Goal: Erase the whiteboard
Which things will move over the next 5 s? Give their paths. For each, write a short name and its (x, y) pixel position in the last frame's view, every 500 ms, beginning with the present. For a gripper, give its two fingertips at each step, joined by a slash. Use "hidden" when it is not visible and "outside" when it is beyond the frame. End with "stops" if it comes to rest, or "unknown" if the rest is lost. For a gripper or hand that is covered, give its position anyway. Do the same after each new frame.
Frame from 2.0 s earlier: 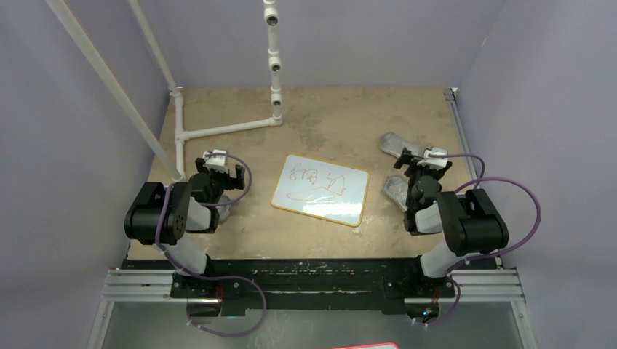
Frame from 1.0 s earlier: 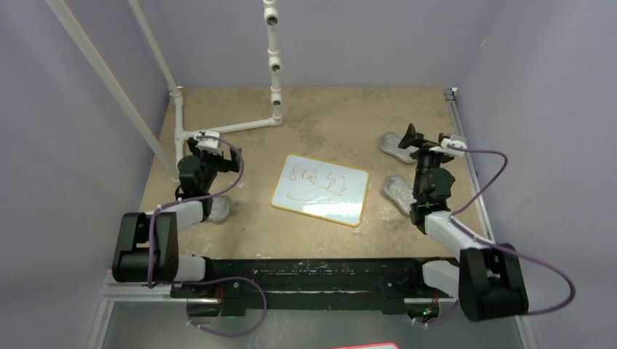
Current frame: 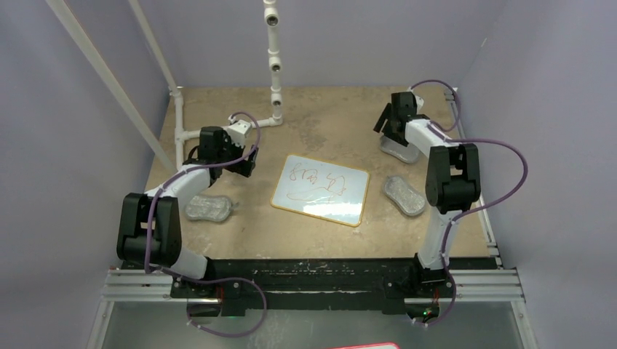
grey sponge: (401, 148) (401, 148) (395, 142) (387, 144) (323, 143) (290, 149) (274, 152) (270, 150) (268, 149) (277, 156) (335, 179)
robot's left gripper: (230, 154)/(254, 165) (230, 155)/(252, 166) (232, 157)/(252, 166) (237, 155)/(256, 164) (247, 130)/(269, 146) (259, 135)/(278, 156) (265, 143)/(273, 151) (260, 146)/(261, 148) (255, 143)/(256, 145) (246, 144)/(265, 168) (253, 167)/(271, 181)
robot's right gripper: (380, 131)/(398, 140) (379, 131)/(391, 137) (380, 138)/(382, 139) (373, 131)/(373, 131) (313, 126)/(313, 126) (274, 135)/(274, 135) (270, 136)/(270, 136) (269, 132)/(280, 144) (261, 136)/(271, 146) (282, 147)/(282, 147) (362, 173)/(362, 173)

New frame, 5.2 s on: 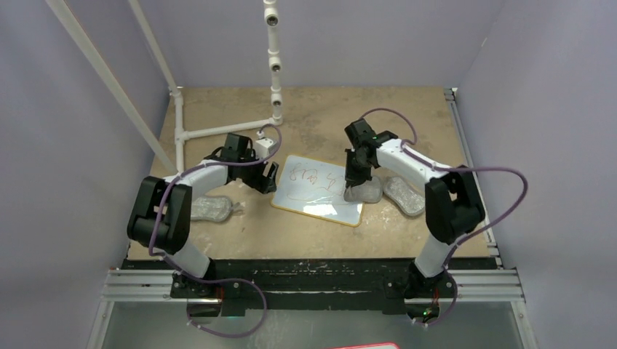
grey sponge: (363, 190) (352, 185) (340, 179) (330, 179) (322, 187) (331, 185) (336, 185) (322, 199) (324, 202) (348, 204) (340, 202)
robot's left gripper: (261, 179)/(276, 188) (276, 176)/(282, 180) (276, 175)/(278, 176) stops
robot's right gripper: (349, 185)/(349, 185) (340, 186)/(340, 186) (288, 162)/(288, 162) (312, 169)/(312, 169) (319, 183)/(319, 183) (286, 172)/(286, 172) (327, 181)/(327, 181) (279, 192)/(279, 192) (332, 205)/(332, 205) (312, 195)/(312, 195) (343, 200)/(343, 200)

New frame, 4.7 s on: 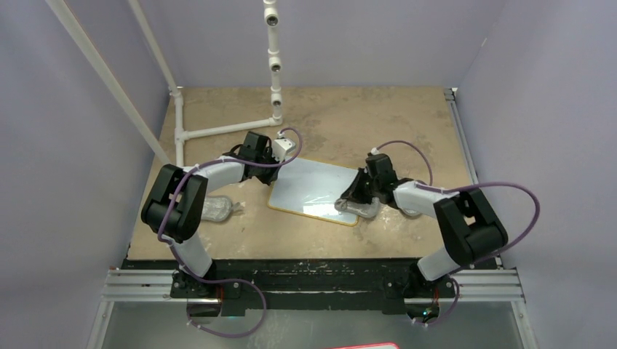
grey sponge: (358, 205) (331, 200) (356, 196) (340, 206) (332, 211) (336, 192) (334, 175) (330, 172) (347, 164) (360, 161) (361, 159)
robot's left gripper: (275, 178)/(276, 179) (275, 178)/(276, 179) (275, 178)/(276, 179) (274, 178)/(275, 179) (274, 178)/(275, 179) (274, 178)/(275, 179) (274, 178)/(275, 179) (272, 178)/(273, 179) (269, 181)/(271, 182) (257, 180)/(270, 197) (257, 200)/(268, 223)
robot's right gripper: (343, 197)/(343, 197) (322, 196)/(322, 196) (348, 185)/(348, 185) (314, 196)/(314, 196) (335, 218)/(335, 218) (309, 182)/(309, 182) (328, 173)/(328, 173) (301, 164)/(301, 164) (340, 149)/(340, 149) (341, 148)/(351, 154) (326, 134)/(350, 140)

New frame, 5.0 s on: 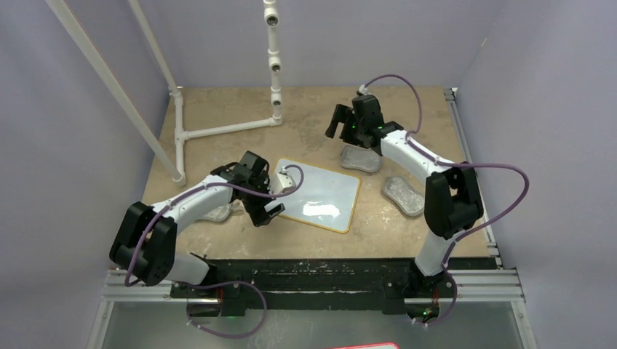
yellow-framed whiteboard: (311, 196) (316, 195) (321, 195) (313, 192) (311, 192) (313, 191) (313, 185) (323, 189) (330, 189) (332, 188) (329, 182)
robot's left gripper: (257, 199)/(268, 223) (258, 194)/(270, 218) (265, 183)/(278, 206) (257, 170)/(271, 190) (266, 190)/(275, 205) (274, 194)/(280, 203) (278, 195)/(282, 204) (286, 193)/(290, 200) (293, 185)/(296, 192) stops
robot's right gripper: (327, 134)/(351, 140) (312, 161)/(335, 162) (316, 168)/(338, 169) (318, 181)/(341, 182) (320, 179)/(345, 181) (314, 175)/(336, 178) (316, 158)/(334, 165) (332, 169)/(350, 177) (340, 175)/(360, 183) (344, 178)/(358, 183) (347, 172)/(350, 173)

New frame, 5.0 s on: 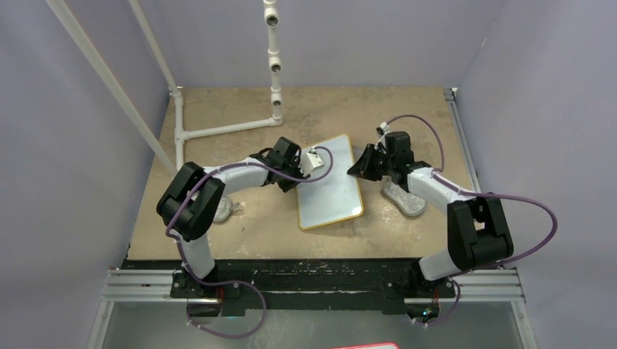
yellow-framed whiteboard: (329, 182) (327, 179) (333, 160) (318, 175) (301, 179) (289, 190) (289, 194) (303, 197) (309, 198) stops
robot's left gripper: (293, 182)/(296, 188) (294, 187)/(297, 193) (259, 153)/(272, 165) (234, 146)/(251, 154) (228, 151)/(246, 159) (228, 153)/(246, 161) (228, 157)/(248, 165) (233, 158)/(253, 167) (233, 160)/(255, 169) stops
robot's right gripper: (348, 172)/(350, 173) (340, 172)/(341, 172) (340, 151)/(340, 151) (312, 163)/(312, 163) (302, 180)/(302, 180) (281, 196)/(281, 196) (286, 203)/(286, 203) (298, 217)/(299, 210) (305, 225)/(312, 199) (319, 113)/(348, 108) (331, 152)/(348, 152)

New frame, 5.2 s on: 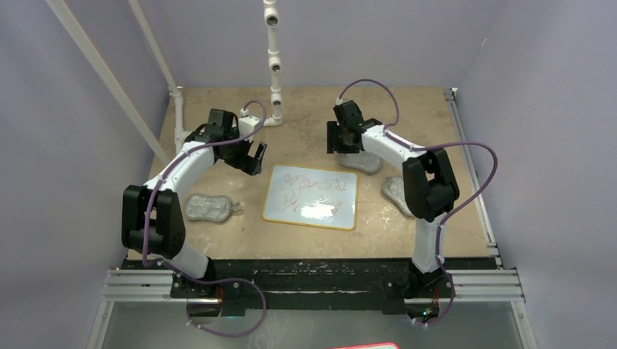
grey sponge: (361, 159) (361, 159) (352, 156) (310, 130) (265, 157) (262, 147) (264, 149) (265, 154) (267, 156) (285, 159) (359, 180)
robot's left gripper: (238, 159)/(261, 170) (239, 159)/(261, 170) (242, 162)/(264, 173) (255, 145)/(272, 167) (261, 148)/(277, 176) (260, 150)/(271, 166) (258, 143)/(273, 162) (263, 152)/(265, 154) (259, 155)/(260, 157) (254, 145)/(267, 170) (253, 173)/(269, 189)
robot's right gripper: (331, 151)/(345, 151) (332, 153)/(347, 153) (339, 152)/(339, 152) (304, 123)/(304, 123) (257, 149)/(257, 149) (263, 142)/(263, 142) (265, 144)/(265, 144) (263, 149)/(270, 155) (260, 152)/(266, 157) (281, 156)/(281, 156) (346, 182)/(346, 182)

